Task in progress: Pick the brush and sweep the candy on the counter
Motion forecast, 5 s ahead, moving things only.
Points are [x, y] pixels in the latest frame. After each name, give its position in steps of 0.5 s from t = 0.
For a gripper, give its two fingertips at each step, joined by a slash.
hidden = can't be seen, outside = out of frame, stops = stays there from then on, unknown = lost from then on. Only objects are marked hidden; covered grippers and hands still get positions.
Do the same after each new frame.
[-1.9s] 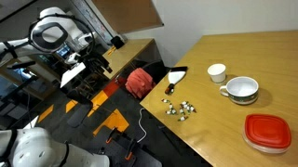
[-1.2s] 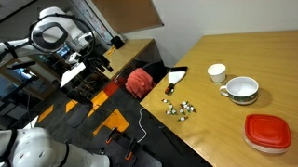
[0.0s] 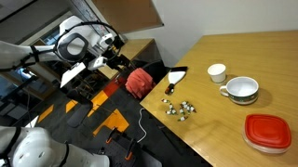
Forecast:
gripper: [132, 69]/[122, 71] [142, 69]/[133, 71] [152, 78]/[142, 79] [159, 84]/[148, 85] [159, 84]/[148, 85] [164, 83]/[154, 84] [171, 84]/[161, 85] [174, 85]/[164, 85] stops

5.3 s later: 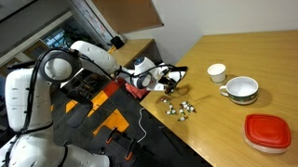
white hand brush with black handle: [176, 78] [176, 78] [176, 77] [174, 75] [168, 74] [157, 84] [157, 86] [158, 88] [158, 89] [159, 89] [161, 91]
gripper: [175, 86]/[165, 87] [173, 87]/[168, 88] [173, 87]/[169, 87] [171, 83]/[167, 84] [164, 83]/[160, 83] [152, 90]/[148, 91] [153, 94]/[148, 96] [159, 87]/[155, 92] [160, 83]/[157, 88] [161, 85]/[157, 90] [163, 86]/[160, 91]

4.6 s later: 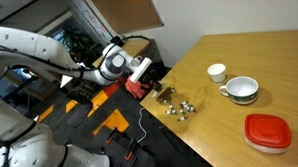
white hand brush with black handle: [159, 89] [161, 92] [164, 95] [166, 98] [169, 107] [177, 114] [185, 123] [187, 124] [178, 108] [170, 90] [167, 77]
pile of wrapped candies: [179, 108] [179, 108] [180, 108] [180, 109] [181, 110] [184, 113] [189, 119] [191, 121] stops
gripper: [161, 86]/[158, 90] [164, 86]/[161, 91] [167, 90]/[164, 94] [171, 95]/[167, 100] [175, 105]/[171, 110] [183, 111]/[179, 117] [192, 120]/[187, 127] [195, 123]/[190, 130] [182, 106]/[178, 112] [171, 91]/[166, 95] [169, 79]/[165, 83]

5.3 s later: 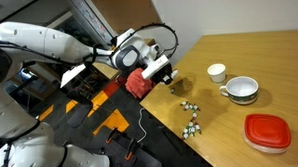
white hand brush with black handle: [169, 77] [171, 84] [170, 91] [175, 102] [184, 112] [192, 121] [192, 119] [186, 108] [185, 103] [189, 107] [192, 113]
pile of wrapped candies: [191, 121] [191, 121] [191, 121] [192, 121] [193, 123] [195, 126] [196, 129] stops
gripper: [172, 79]/[167, 83] [174, 84]/[169, 87] [174, 92]/[169, 94] [180, 103]/[174, 106] [191, 112]/[184, 116] [198, 117]/[191, 123] [198, 122]/[191, 128] [189, 110]/[181, 114] [187, 104]/[180, 108] [190, 108]/[183, 111] [195, 116]/[188, 119]

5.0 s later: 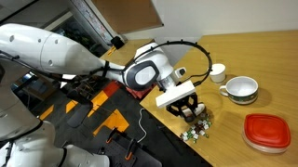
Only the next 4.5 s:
white hand brush with black handle: [192, 113] [200, 124] [203, 122] [196, 95] [191, 74] [189, 74] [189, 79] [195, 83] [197, 85] [197, 86]
gripper: [195, 116]/[188, 119] [203, 129]/[195, 132] [205, 126]/[196, 129] [198, 97]/[190, 102] [191, 76]/[186, 82] [189, 77]/[184, 82] [190, 83]/[185, 87] [198, 88]/[193, 91] [202, 92]/[197, 96] [201, 83]/[191, 92]

